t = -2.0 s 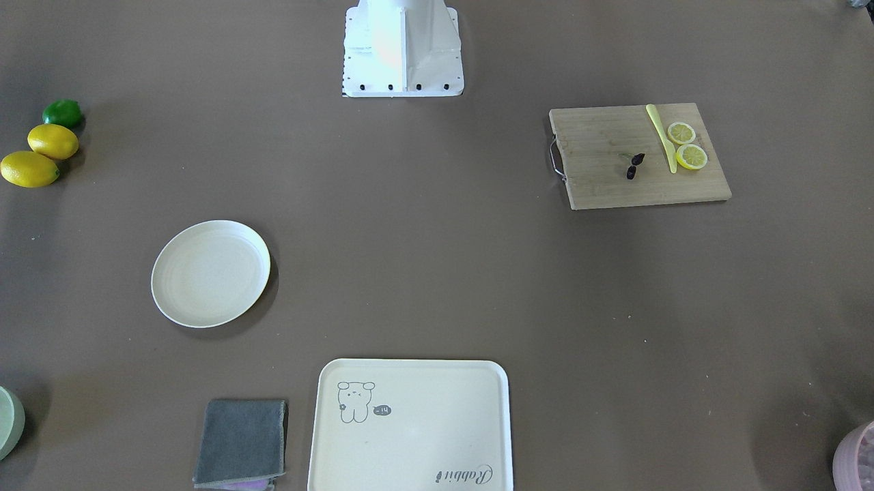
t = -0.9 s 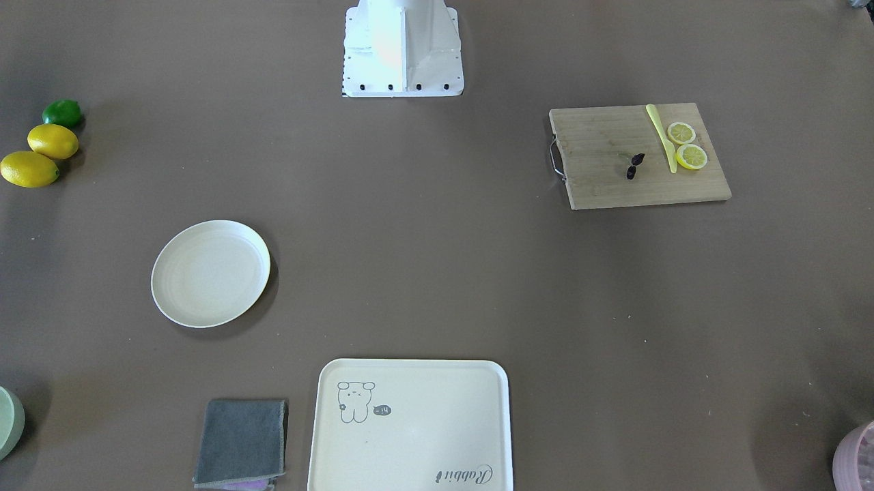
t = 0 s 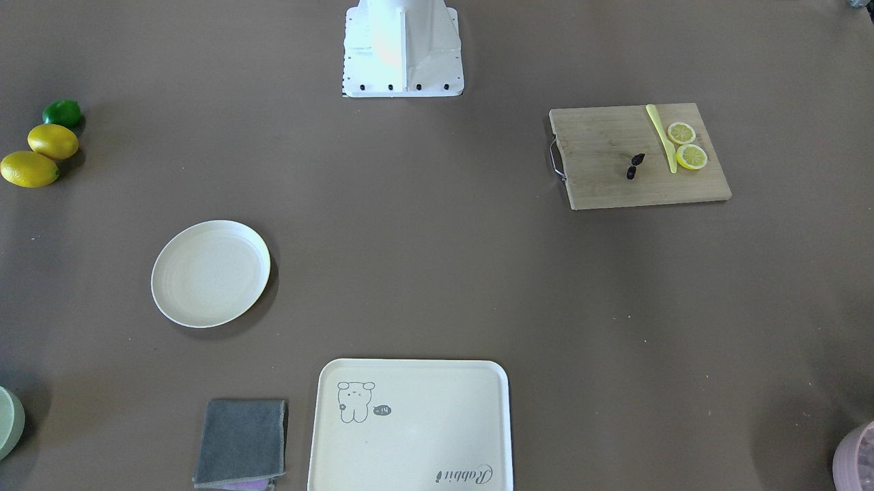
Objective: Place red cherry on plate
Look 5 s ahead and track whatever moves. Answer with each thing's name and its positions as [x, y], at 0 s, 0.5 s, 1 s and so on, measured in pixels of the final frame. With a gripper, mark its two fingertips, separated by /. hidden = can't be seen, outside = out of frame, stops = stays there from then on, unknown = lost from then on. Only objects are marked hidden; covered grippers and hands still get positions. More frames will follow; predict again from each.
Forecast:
round white plate: [210, 273] [210, 273] [210, 273] [211, 273] [237, 256] [324, 242] [414, 224] [421, 225] [428, 226] stops
robot's left gripper: outside outside outside outside outside outside outside outside outside/[835, 173] [780, 187]/[726, 178] [716, 166]/[667, 159]
robot's right gripper: outside [33, 223]/outside [138, 252]/[93, 256] [185, 261]/[160, 263] [185, 258]/[183, 259] [262, 245]/[260, 245] [365, 222]/[362, 222] [387, 217]/[374, 218] [359, 236]/[313, 237] [190, 241]/[131, 247] [20, 230]/outside

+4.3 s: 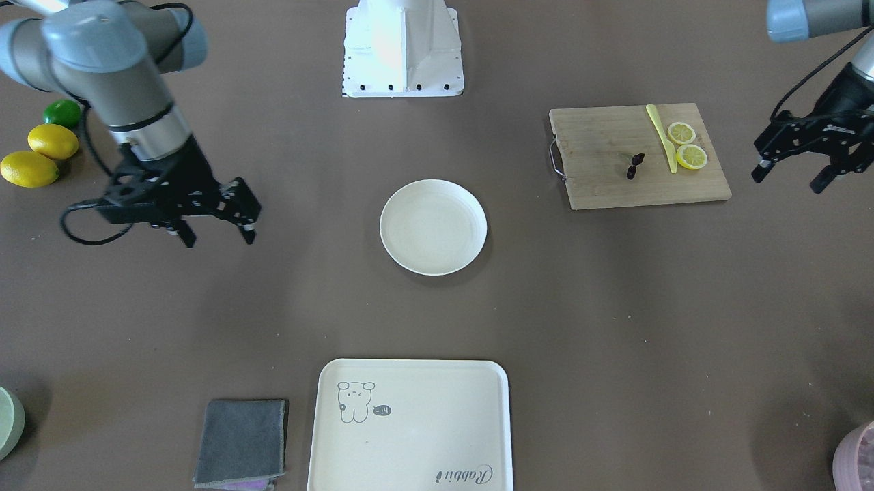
pair of dark red cherries: [634, 165] [634, 165] [634, 165] [634, 165] [634, 166] [635, 166] [622, 166] [563, 181] [490, 201] [457, 209] [450, 209]
robot's left gripper: [814, 189]/[759, 178] [730, 171]/[680, 165] [682, 161]/[645, 154] [657, 158]/[637, 153] [652, 163]/[633, 158] [643, 160]/[637, 159] [634, 155]/[630, 154] [574, 165]/[570, 164] [493, 189]/[490, 188] [455, 200]/[446, 198] [483, 198]/[442, 191]
robot's right gripper: [254, 241]/[199, 244] [59, 234]/outside outside outside outside outside outside outside outside outside outside

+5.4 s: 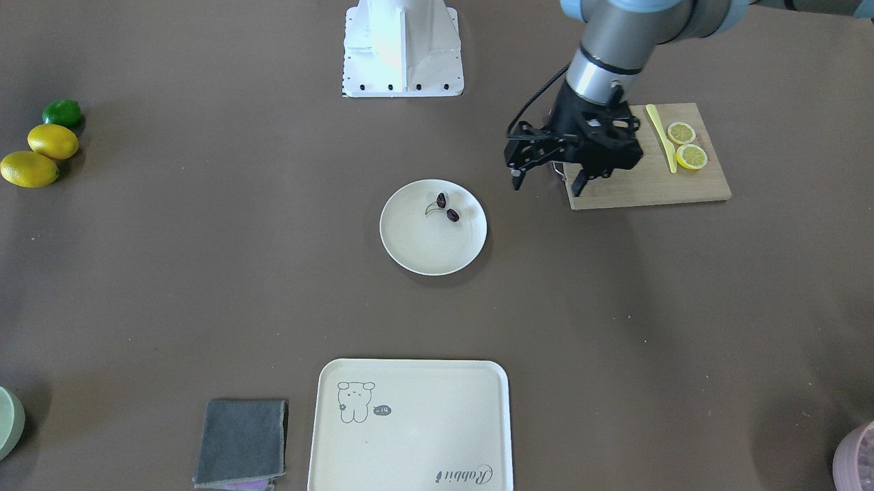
robot's left gripper: [573, 192]/[519, 185] [834, 191]/[760, 181] outside outside outside outside outside stops

